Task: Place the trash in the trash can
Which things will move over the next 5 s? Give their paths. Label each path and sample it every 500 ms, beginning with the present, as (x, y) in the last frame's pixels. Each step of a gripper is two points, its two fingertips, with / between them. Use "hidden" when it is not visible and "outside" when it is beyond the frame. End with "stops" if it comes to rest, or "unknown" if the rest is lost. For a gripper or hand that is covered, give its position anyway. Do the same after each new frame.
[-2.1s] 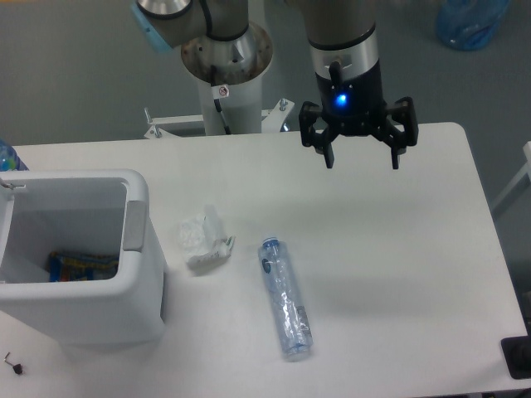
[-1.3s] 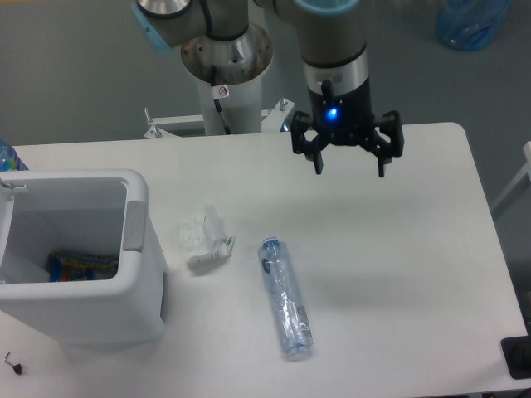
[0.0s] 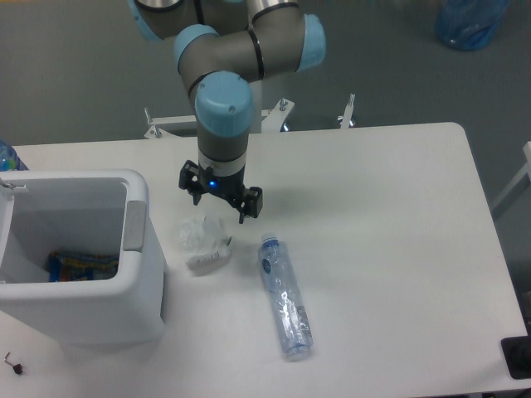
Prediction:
crumpled white plastic wrapper: (206, 241) (206, 241) (206, 241) (207, 242) (212, 244) (227, 245) (242, 246) (265, 250) (296, 239) (261, 206) (158, 211)
gripper: (239, 219)/(198, 201) (234, 226)/(194, 209) (233, 228)/(193, 211) (232, 230)/(194, 213) (230, 226)/(216, 220) (234, 225)/(234, 225) (256, 221)/(256, 221) (292, 231)/(292, 231) (324, 209)/(324, 209) (299, 174)/(299, 174) (189, 185)/(189, 185)

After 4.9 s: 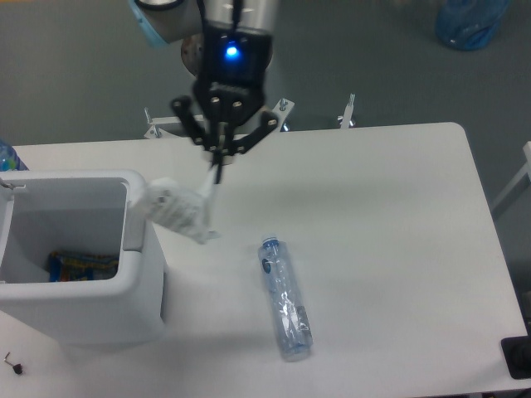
crumpled white plastic wrapper: (177, 208) (91, 223) (58, 240) (74, 251) (100, 269) hidden hidden hidden hidden hidden hidden
gripper: (212, 180)/(212, 180) (133, 199)/(133, 199) (100, 222)/(92, 219) (113, 225)/(67, 204) (153, 227)/(96, 205) (285, 225)/(221, 217) (347, 276)/(289, 274) (362, 313)/(310, 315) (347, 330)/(297, 331) (329, 335)/(281, 336) (320, 338)/(274, 339)

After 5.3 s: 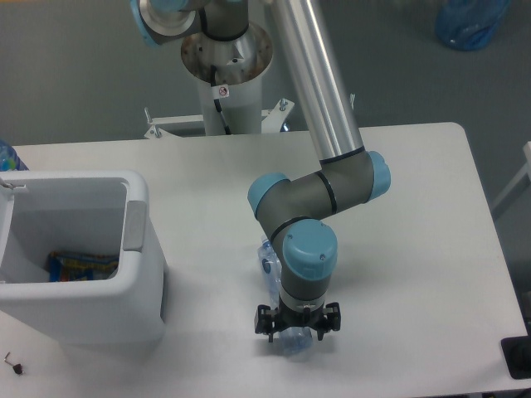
clear plastic bottle: (284, 298) (285, 298) (287, 298) (287, 298) (291, 294) (292, 288) (274, 265) (225, 243) (155, 239) (86, 236) (57, 242)
gripper: (320, 337)/(275, 338) (312, 339)/(278, 340) (311, 338)/(279, 339) (310, 339)/(280, 339) (312, 338)/(282, 338) (326, 337)/(290, 340) (319, 307)/(273, 312) (234, 259)/(180, 257) (112, 259)/(59, 250) (49, 265)/outside (23, 277)/outside

